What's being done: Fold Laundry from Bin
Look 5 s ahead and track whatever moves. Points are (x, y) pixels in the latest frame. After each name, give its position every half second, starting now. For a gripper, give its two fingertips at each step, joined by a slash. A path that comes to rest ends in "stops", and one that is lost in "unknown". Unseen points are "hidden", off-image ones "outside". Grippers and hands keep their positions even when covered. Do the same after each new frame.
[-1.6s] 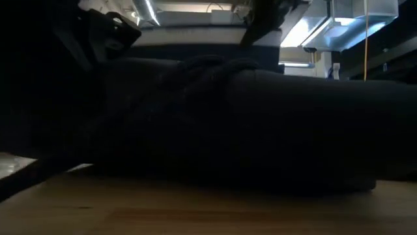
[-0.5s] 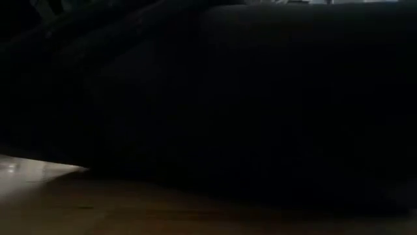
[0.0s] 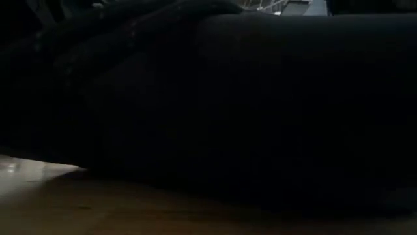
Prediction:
dark shorts with drawstring: (215, 108) (213, 113) (212, 117) (204, 118) (158, 80) (145, 27) hidden hidden hidden hidden hidden
robot's left gripper: (79, 75)/(77, 75) (74, 82)/(73, 82) (73, 88)/(72, 87) (73, 88)/(72, 88) outside outside outside outside outside (165, 8)/(165, 8) (156, 34)/(156, 34)
robot's right gripper: outside/(334, 64) (414, 150)/(318, 103) (341, 169)/(278, 107) (283, 176)/(244, 128) (248, 82)/(245, 78) outside outside outside (214, 11)/(214, 11) (212, 25)/(212, 25) (215, 48)/(214, 48)

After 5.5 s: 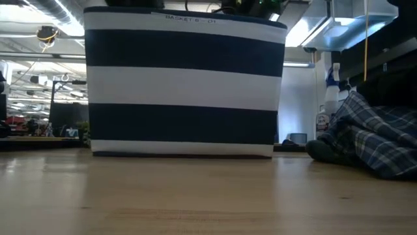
navy and white striped basket: (184, 82) (190, 82) (199, 83) stops
blue plaid garment: (378, 136) (378, 136) (378, 136) (378, 136) (378, 136) (378, 136) (378, 136) (378, 136) (371, 141) (345, 157) (299, 170)
green cloth: (355, 154) (355, 154) (355, 154) (355, 154) (355, 154) (355, 154) (355, 154) (355, 154) (348, 157) (319, 166) (252, 195)
black garment: (394, 90) (394, 90) (394, 90) (394, 90) (394, 90) (394, 90) (394, 91) (394, 94) (389, 102) (375, 124) (305, 85)
robot's left gripper: (158, 58)/(158, 58) (161, 59)/(156, 59) (167, 32)/(163, 32) outside outside outside outside outside outside outside outside
robot's right gripper: (222, 70)/(222, 70) (232, 73)/(224, 71) (239, 58)/(227, 51) outside outside/(307, 6) (390, 33)/(383, 47) outside outside outside outside outside/(271, 28)

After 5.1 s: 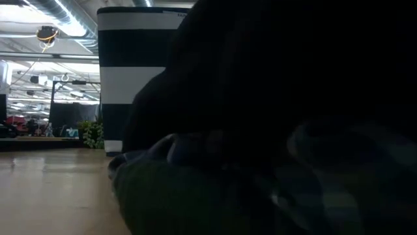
blue plaid garment: (287, 173) (286, 173) (283, 174) hidden hidden hidden hidden hidden (226, 77) (218, 75) (218, 75)
green cloth: (235, 202) (235, 202) (229, 203) hidden hidden hidden hidden hidden (215, 185) (208, 181) (208, 181)
black garment: (287, 75) (287, 75) (283, 75) (218, 106) (208, 111) (208, 111) (208, 111) (190, 103) (141, 30) (163, 13) (163, 13)
robot's left gripper: outside outside (116, 4)/outside outside outside outside outside (87, 107)/(85, 107) (122, 132)/(121, 132) (122, 63)/(122, 63) outside
robot's right gripper: outside/(279, 23) (344, 57)/(344, 58) outside (324, 74)/(324, 74) (360, 71)/(360, 71) (258, 28)/(258, 28) (258, 48)/(258, 49) (292, 91)/(292, 91) (342, 59)/(342, 59) (374, 37)/(373, 38) (279, 6)/(279, 6)

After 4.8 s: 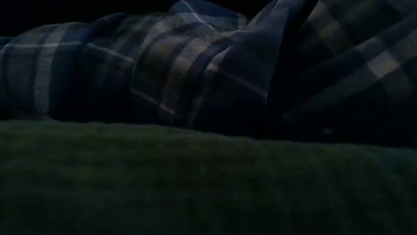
robot's left gripper: outside outside outside outside (138, 11)/(99, 18) (144, 19)/(119, 27) (143, 62)/(119, 68) (141, 51)/(137, 52) (155, 15)/(151, 15) (160, 29)/(157, 29) (162, 12)/(160, 12)
robot's right gripper: (325, 26)/(325, 26) (272, 11)/(272, 11) outside (192, 49)/(192, 49) (181, 63)/(181, 63) (179, 57)/(179, 57) (176, 49)/(176, 49) outside outside outside outside

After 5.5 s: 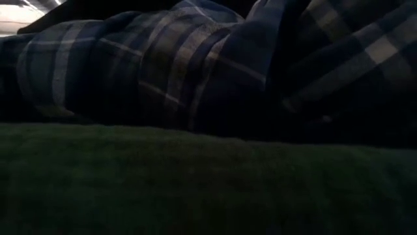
robot's left gripper: (160, 21)/(158, 20) outside outside outside outside (169, 14)/(168, 15) (174, 25)/(173, 26) (182, 50)/(180, 50) (179, 76)/(177, 76) (176, 76)/(165, 79) (182, 25)/(171, 26)
robot's right gripper: (243, 8)/(237, 23) outside outside outside outside (216, 15)/(216, 15) (219, 34)/(219, 35) (229, 56)/(229, 56) (231, 78)/(231, 78) (243, 75)/(239, 77) (253, 32)/(244, 41)

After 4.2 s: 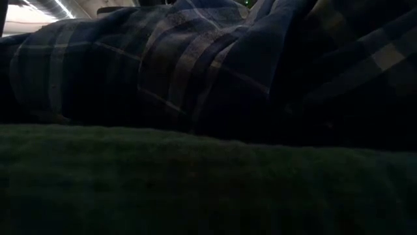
blue plaid garment: (218, 73) (218, 73) (218, 73) (218, 73) (218, 73) (219, 72) (221, 76) (225, 88) (230, 95) (216, 82) (190, 60)
green cloth: (208, 184) (208, 184) (208, 184) (208, 184) (208, 184) (208, 184) (208, 184) (208, 179) (208, 174) stops
robot's left gripper: (179, 76)/(176, 77) (177, 64)/(165, 67) outside outside outside (110, 49)/(42, 57) (132, 69)/(69, 83) (159, 93)/(105, 117) (170, 123)/(144, 137) (168, 59)/(167, 59) outside
robot's right gripper: (232, 80)/(232, 80) (249, 60)/(243, 66) (255, 4)/(243, 15) outside/(275, 3) outside/(372, 1) outside/(355, 60) outside/(341, 84) (395, 121)/(313, 103) (323, 137)/(298, 128) (298, 78)/(297, 78) outside

